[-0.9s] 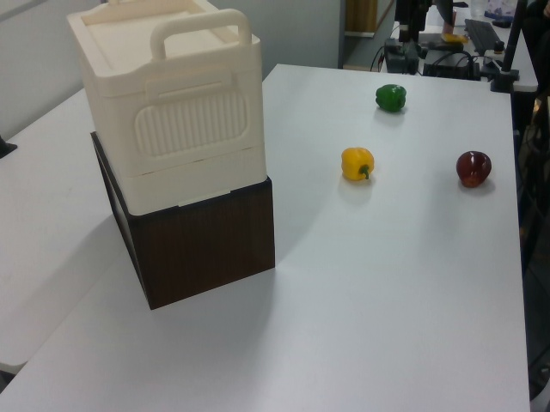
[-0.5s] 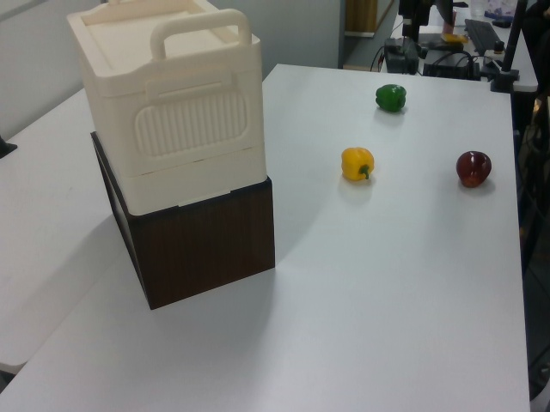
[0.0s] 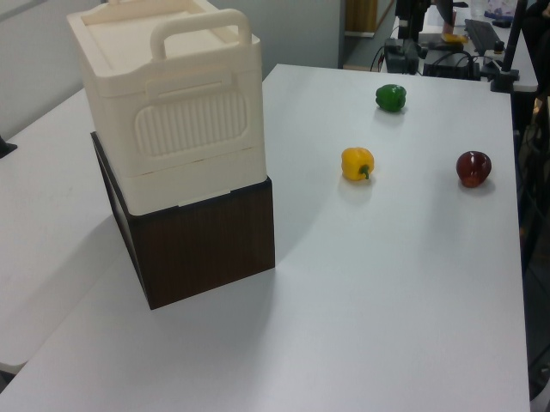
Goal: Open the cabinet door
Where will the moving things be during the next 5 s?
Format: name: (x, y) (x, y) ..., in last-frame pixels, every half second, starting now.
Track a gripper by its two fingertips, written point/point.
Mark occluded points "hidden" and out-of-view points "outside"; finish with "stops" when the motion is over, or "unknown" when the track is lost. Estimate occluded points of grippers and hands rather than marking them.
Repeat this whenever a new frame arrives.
gripper: (419, 31)/(405, 39) (398, 38)/(391, 37) (346, 44)/(344, 47) (307, 51)/(312, 58) (268, 78)/(276, 90) (259, 99)/(264, 108) (259, 99)/(264, 109) (259, 99)/(264, 109) (257, 103)/(264, 114) (258, 107)/(260, 111) (259, 106)/(260, 110)

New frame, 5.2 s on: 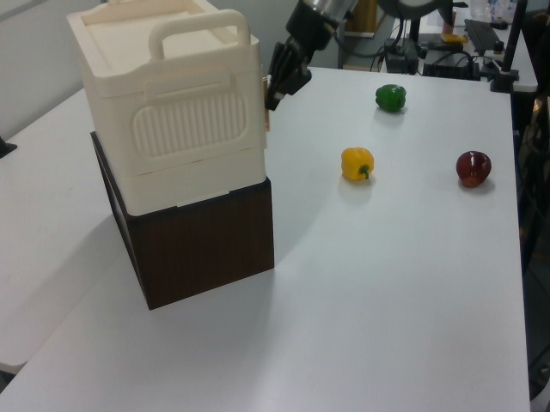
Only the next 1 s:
cream cabinet door: (243, 82) (269, 75) (276, 57)
gripper: (264, 106)/(266, 109) (313, 83)/(314, 86) (367, 52)/(364, 60)

